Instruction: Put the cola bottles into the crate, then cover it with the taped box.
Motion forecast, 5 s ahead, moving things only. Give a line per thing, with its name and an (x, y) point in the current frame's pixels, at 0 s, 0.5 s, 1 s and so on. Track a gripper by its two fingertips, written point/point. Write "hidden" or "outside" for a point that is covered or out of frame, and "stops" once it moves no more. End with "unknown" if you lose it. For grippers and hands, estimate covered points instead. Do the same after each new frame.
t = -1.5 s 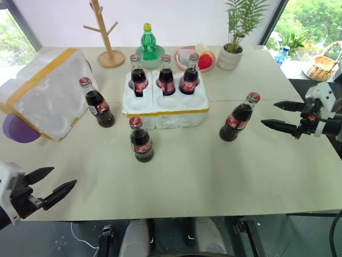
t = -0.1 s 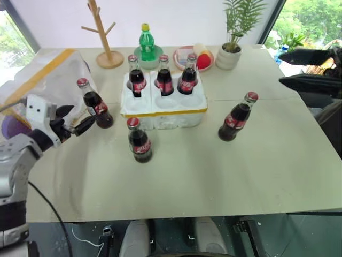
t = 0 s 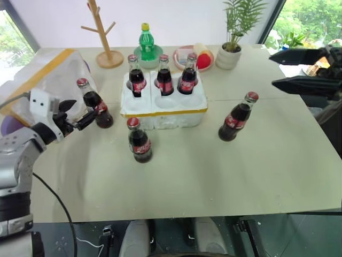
glass cola bottle: (97, 105) (95, 103) (94, 102) (108, 46) (154, 55) (168, 81) (169, 92) stops
glass cola bottle: (142, 141) (142, 141) (142, 141) (142, 141) (142, 141) (142, 141) (142, 141) (142, 141) (142, 141) (141, 138) (128, 70)
left gripper: (76, 100)/(99, 111) (87, 99)/(105, 110) (98, 98)/(110, 108) (120, 43)/(131, 50) (162, 57)/(173, 63) (174, 85)/(183, 95) (149, 76)/(156, 95) (131, 117)/(131, 142) (144, 127)/(148, 152) (144, 133)/(151, 151) (136, 72)/(145, 82)
right gripper: (268, 58)/(271, 83) (262, 56)/(263, 82) (255, 54)/(255, 82) (250, 60)/(246, 87) (254, 64)/(246, 89) (258, 66)/(248, 89) (255, 66)/(245, 90) (243, 71)/(237, 97) stops

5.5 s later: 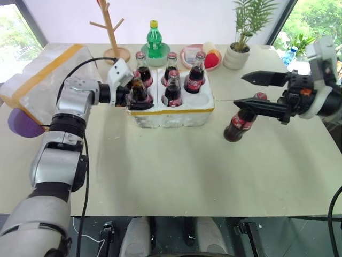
glass cola bottle: (239, 119) (239, 119) (239, 119) (239, 119) (246, 67) (199, 79) (195, 87) (194, 89) stops
white foam box with yellow tape: (49, 93) (49, 93) (49, 93) (49, 93) (49, 93) (49, 93) (49, 93) (49, 93) (49, 93) (49, 93) (52, 83)
left gripper: (148, 87)/(154, 105) (118, 67)/(121, 90) (140, 88)/(142, 113) (150, 94)/(152, 119) (145, 94)/(149, 118) (142, 89)/(148, 114) outside outside (0, 119)/(13, 135) (22, 121)/(34, 134) (22, 109)/(28, 116)
right gripper: (241, 78)/(233, 102) (277, 97)/(265, 116) (263, 119)/(246, 128) (243, 114)/(225, 121) (240, 66)/(222, 74) (196, 79)/(181, 87) (205, 81)/(195, 95) (220, 74)/(212, 96) (227, 70)/(220, 97) (234, 67)/(223, 93) (238, 71)/(227, 95)

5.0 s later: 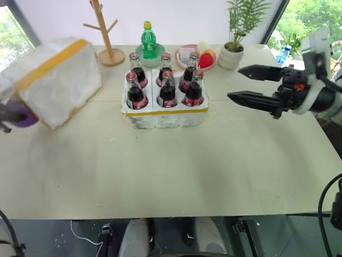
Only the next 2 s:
white foam box with yellow tape: (52, 83) (122, 47) (156, 46) (162, 61) (168, 76)
left gripper: (22, 109)/(28, 116) (74, 61)/(78, 69) (92, 54)/(98, 63) (76, 65)/(88, 79) (61, 77)/(79, 95)
right gripper: (238, 71)/(227, 95) (244, 81)/(236, 103) (248, 84)/(239, 105) (250, 87)/(240, 106) (252, 89)/(241, 107)

